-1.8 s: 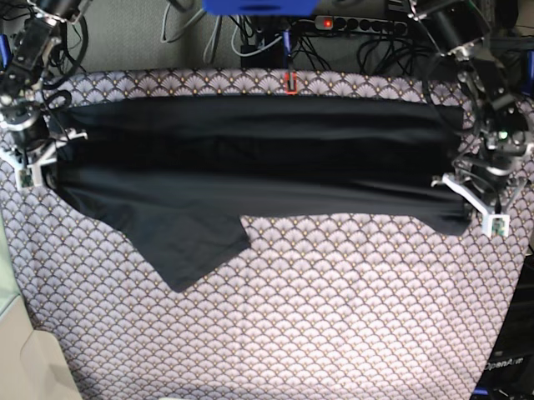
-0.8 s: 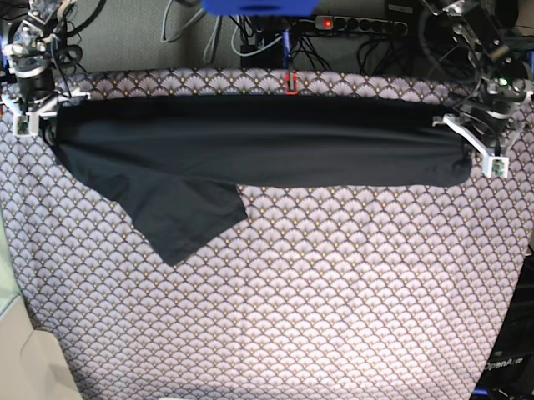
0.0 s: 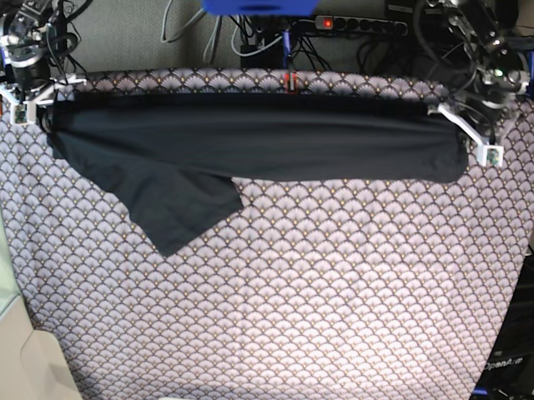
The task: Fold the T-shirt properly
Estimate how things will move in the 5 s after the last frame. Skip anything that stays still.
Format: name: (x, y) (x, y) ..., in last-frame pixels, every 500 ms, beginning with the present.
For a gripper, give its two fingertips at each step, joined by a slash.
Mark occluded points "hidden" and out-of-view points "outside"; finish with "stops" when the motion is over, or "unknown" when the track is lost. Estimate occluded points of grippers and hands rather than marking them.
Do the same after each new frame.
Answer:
robot's left gripper: (463, 143)/(462, 143) (461, 139)/(460, 139) (467, 133)/(450, 132) (464, 133)/(446, 132) (464, 132)/(440, 131) (458, 129)/(434, 128) (455, 123)/(431, 122) stops
robot's right gripper: (50, 129)/(48, 129) (56, 120)/(54, 120) (63, 119)/(46, 120) (40, 118)/(15, 117) (28, 148)/(1, 148) (87, 222)/(59, 228) (132, 228)/(105, 237) (155, 237)/(131, 244) (170, 240)/(145, 247) (170, 231)/(145, 237) (161, 230)/(158, 231)

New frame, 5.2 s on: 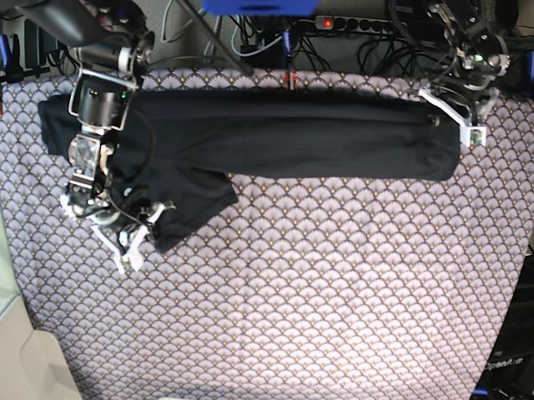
dark T-shirt: (236, 145) (233, 145) (237, 141) (244, 137) (246, 135) stops
robot's right gripper: (159, 231)/(157, 231) (138, 227)/(137, 228) (166, 195)/(164, 196) (147, 162)/(145, 163) (142, 133)/(141, 134) (135, 119)/(133, 120) (127, 114)/(126, 115) (114, 110)/(113, 112) (103, 116)/(102, 117) (109, 111)/(97, 119) (88, 110)/(67, 124)

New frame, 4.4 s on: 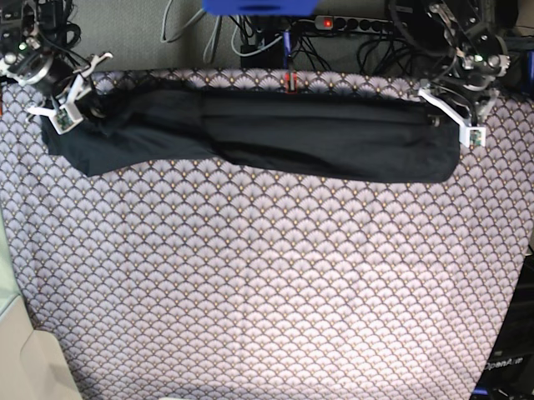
robot's left gripper: (452, 123)/(428, 122) (452, 123)/(428, 122) (452, 123)/(428, 122) (452, 123)/(428, 123) (463, 136)/(437, 135) (465, 151)/(440, 150) (476, 145)/(454, 148) (464, 146)/(442, 149) (456, 148)/(434, 150) (445, 150)/(429, 151) (431, 152)/(427, 152)
robot's right gripper: (106, 113)/(100, 117) (99, 111)/(77, 126) (56, 115)/(34, 126) (49, 134)/(27, 143) (64, 140)/(43, 148) (73, 138)/(52, 146) stops

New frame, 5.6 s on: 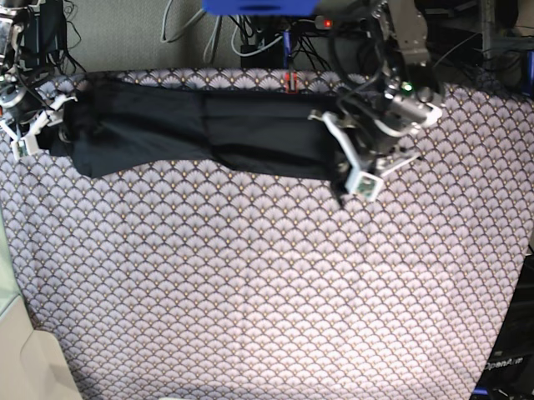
dark T-shirt: (222, 131) (208, 133) (201, 132) stops
robot's left gripper: (338, 167)/(334, 165) (264, 167)/(259, 164) (228, 146)/(224, 144) (229, 145)/(224, 143) (221, 151)/(196, 136) (246, 143)/(242, 141) (251, 138)/(251, 138) (203, 132)/(203, 132) (230, 179)/(230, 179) (214, 169)/(214, 169) (190, 184)/(190, 184)

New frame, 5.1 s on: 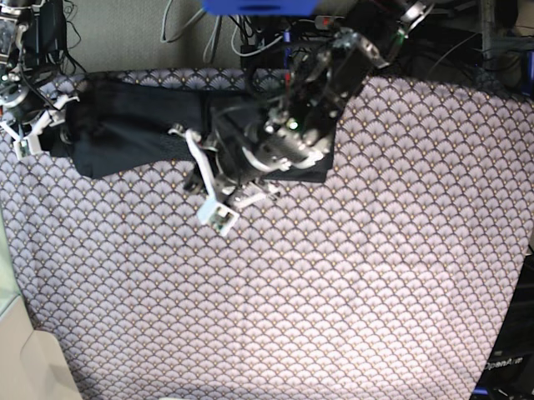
robot's left gripper: (187, 184)/(187, 184) (273, 138)/(273, 138) (284, 121)/(283, 121) (274, 132)/(274, 132) (326, 140)/(326, 140) (342, 146)/(342, 146) stops
robot's right gripper: (75, 138)/(54, 145) (75, 137)/(54, 145) (75, 138)/(54, 145) (55, 151)/(33, 159) (41, 143)/(18, 149) (44, 153)/(22, 156) (41, 152)/(23, 152) (59, 146)/(41, 147) (60, 143)/(43, 143) (73, 141)/(57, 141) (93, 127)/(77, 130)

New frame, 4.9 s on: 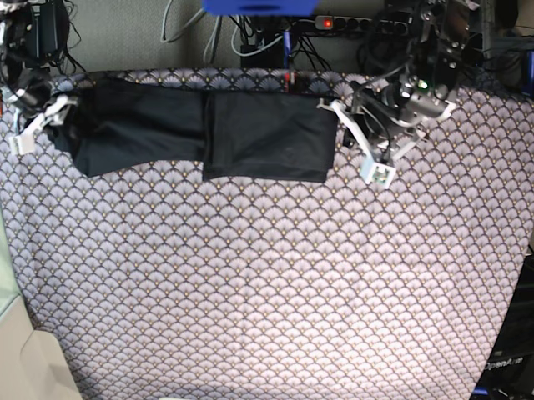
dark T-shirt: (199, 132) (207, 132) (215, 133) (228, 134) (241, 135) (249, 136) (264, 135) (272, 134) (276, 133) (280, 133) (284, 132)
robot's left gripper: (343, 143)/(343, 143) (343, 144)/(343, 144) (343, 143)/(343, 143) (343, 142)/(343, 142) (343, 139)/(343, 139) (343, 141)/(342, 141) (342, 141)/(342, 141) (366, 136)/(366, 136) (370, 129)/(370, 129) (386, 122)/(386, 122) (422, 121)/(422, 121)
robot's right gripper: (90, 133)/(73, 134) (88, 127)/(84, 127) (102, 138)/(98, 139) (154, 123)/(150, 126) (184, 137)/(180, 140) (201, 159)/(197, 163) (280, 131)/(277, 136) (306, 137)/(304, 143) (321, 135)/(318, 140) (326, 130)/(314, 150) (343, 134)/(333, 158)

